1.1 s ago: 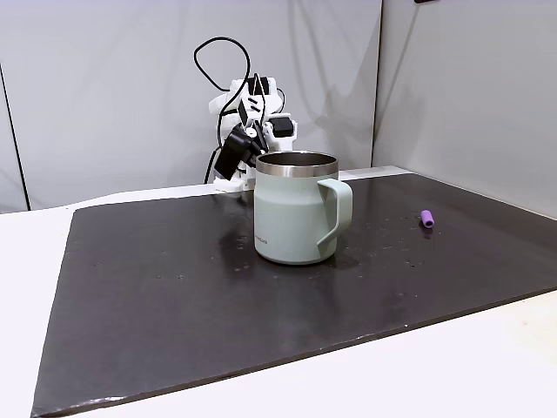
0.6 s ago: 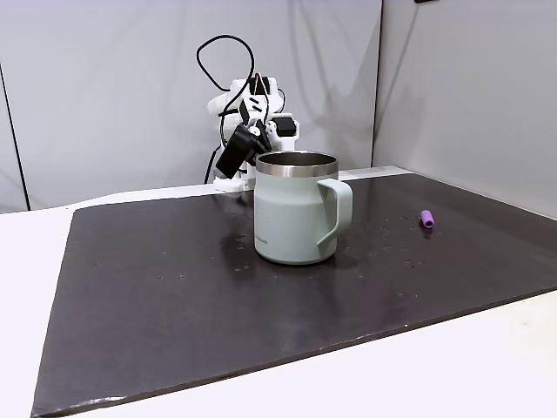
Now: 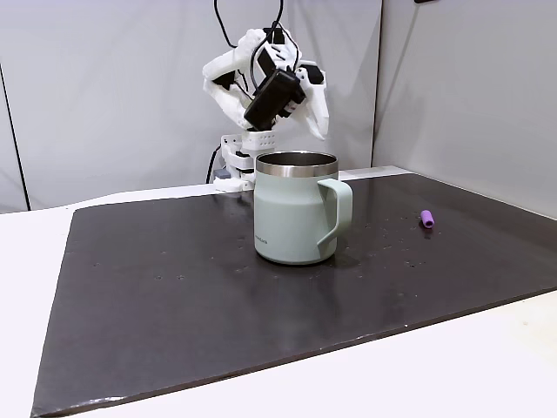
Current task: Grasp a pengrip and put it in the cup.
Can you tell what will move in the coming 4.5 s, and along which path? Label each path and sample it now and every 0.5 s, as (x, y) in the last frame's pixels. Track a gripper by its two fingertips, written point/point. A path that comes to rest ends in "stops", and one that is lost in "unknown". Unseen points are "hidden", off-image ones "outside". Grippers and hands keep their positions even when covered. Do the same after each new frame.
purple pen grip: (427, 219) (427, 219) (427, 219) (427, 219) (426, 219) (424, 219) (419, 219) (386, 147) (321, 122) (296, 117)
white robot gripper: (320, 139)/(326, 138) (362, 136)/(370, 133) (394, 161)/(413, 155) (406, 205)/(440, 198) (412, 218)/(442, 212) (413, 226)/(433, 221) (414, 226)/(423, 223) (381, 153)/(392, 150) (314, 127)/(323, 123) (287, 120)/(298, 118)

